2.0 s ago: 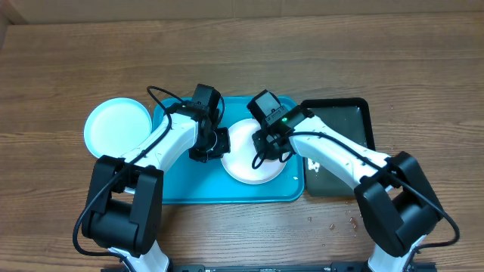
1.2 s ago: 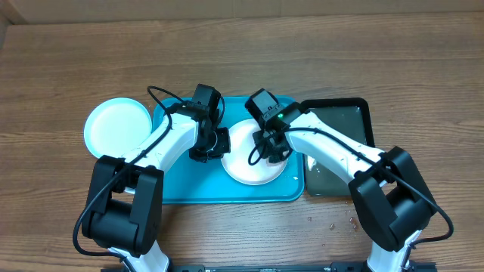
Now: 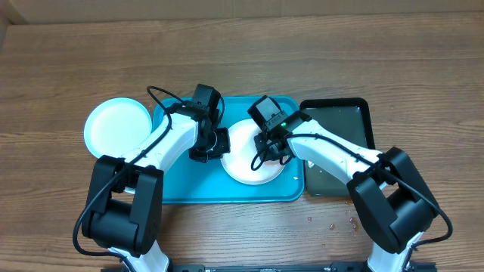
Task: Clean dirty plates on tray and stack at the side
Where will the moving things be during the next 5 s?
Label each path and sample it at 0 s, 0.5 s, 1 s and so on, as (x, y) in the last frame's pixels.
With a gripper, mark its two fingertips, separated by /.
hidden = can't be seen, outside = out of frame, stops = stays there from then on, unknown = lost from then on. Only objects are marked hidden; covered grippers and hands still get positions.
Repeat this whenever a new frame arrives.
white plate: (253, 151) (252, 152) (253, 153) (254, 153) (254, 153) (254, 153) (255, 152) (254, 145) (252, 132) (270, 113) (299, 115)
green and pink sponge: (273, 154) (266, 155) (291, 151) (323, 146) (341, 149) stops
robot's left gripper: (221, 155)/(221, 155) (220, 155)/(220, 155) (220, 155)/(220, 155) (220, 156)/(222, 155) (220, 155)/(222, 154) (220, 155)/(223, 154) (220, 156)/(226, 155) (231, 151)/(231, 151) (222, 137)/(222, 137) (235, 110)/(235, 110) (267, 104)/(267, 104)
robot's right gripper: (272, 148)/(273, 148) (263, 154)/(263, 154) (248, 155)/(248, 155) (316, 137)/(316, 137) (341, 145)/(341, 145) (330, 148)/(350, 149) (364, 113)/(399, 124) (380, 113)/(416, 127) stops

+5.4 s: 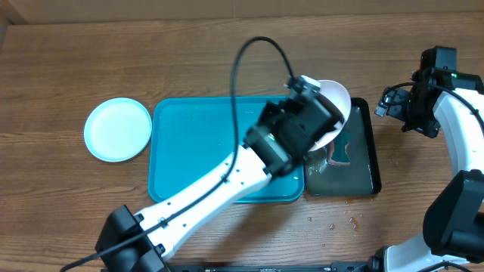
white plate: (321, 116) (334, 118) (340, 118) (343, 118) (322, 126) (256, 99) (137, 109) (99, 126) (109, 128) (117, 129) (117, 129)
robot's left gripper: (281, 106)/(281, 106) (306, 106)/(306, 106) (319, 107)/(319, 107) (320, 106)/(320, 106) (287, 113)/(287, 113) (220, 103)/(220, 103) (106, 132)/(106, 132) (74, 149)/(74, 149) (85, 154)/(85, 154) (95, 155)/(107, 137) (139, 140)/(165, 122)

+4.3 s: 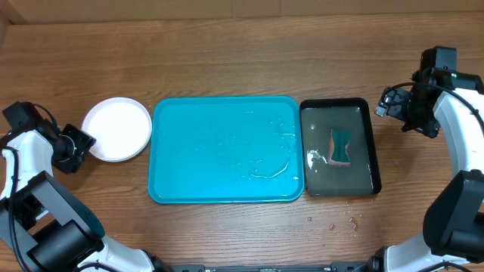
robot's left gripper: (86, 158)/(96, 142) (121, 144)/(141, 126) (165, 135)/(195, 122) stops
robot's right gripper: (380, 113)/(416, 127) (380, 113)/(416, 127) (380, 113)/(416, 127) (380, 113)/(416, 127) (380, 113)/(416, 127) (380, 113)/(416, 127) (380, 113)/(416, 127) (375, 96)/(416, 108) (386, 113)/(438, 116) (402, 175)/(454, 171) (376, 153)/(420, 142)

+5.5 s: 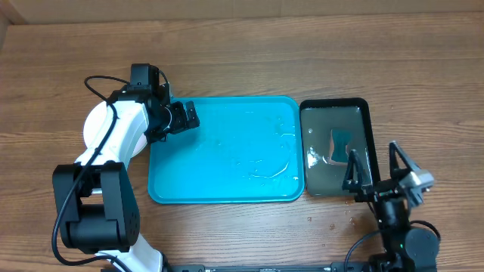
robot's left gripper: (167, 133)/(198, 121) (167, 133)/(198, 121) (167, 133)/(198, 121) (167, 133)/(198, 121) (167, 133)/(198, 121) (160, 108)/(195, 99) (124, 112)/(170, 110) (138, 181)/(180, 183) (135, 152)/(178, 161) (139, 149)/(178, 153) (141, 160)/(180, 160)
robot's right gripper: (351, 151)/(388, 144) (342, 158)/(381, 151) stops

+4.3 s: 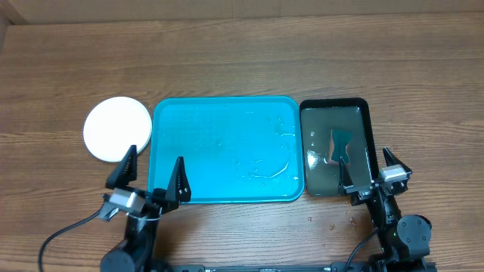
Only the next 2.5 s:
robot's left gripper: (136, 146)/(178, 156) (142, 161)/(179, 159) stops

